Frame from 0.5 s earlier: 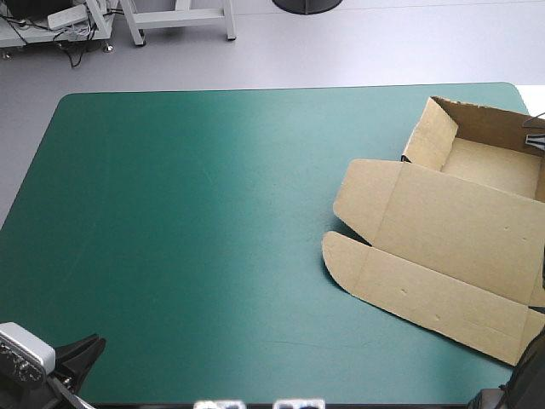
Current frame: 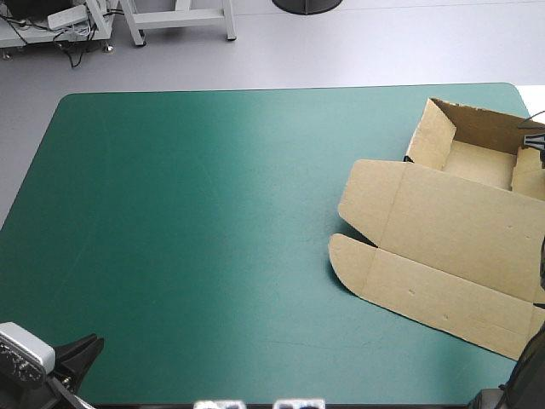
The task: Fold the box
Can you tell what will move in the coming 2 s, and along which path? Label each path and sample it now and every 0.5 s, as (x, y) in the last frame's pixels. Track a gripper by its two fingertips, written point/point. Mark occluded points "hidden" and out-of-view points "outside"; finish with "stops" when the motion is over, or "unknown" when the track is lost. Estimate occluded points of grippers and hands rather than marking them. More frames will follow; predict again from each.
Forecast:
left gripper: (95, 335)/(103, 340) (95, 334)/(103, 340) (96, 335)/(104, 341) (109, 335)/(117, 340) (125, 334)/(132, 340)

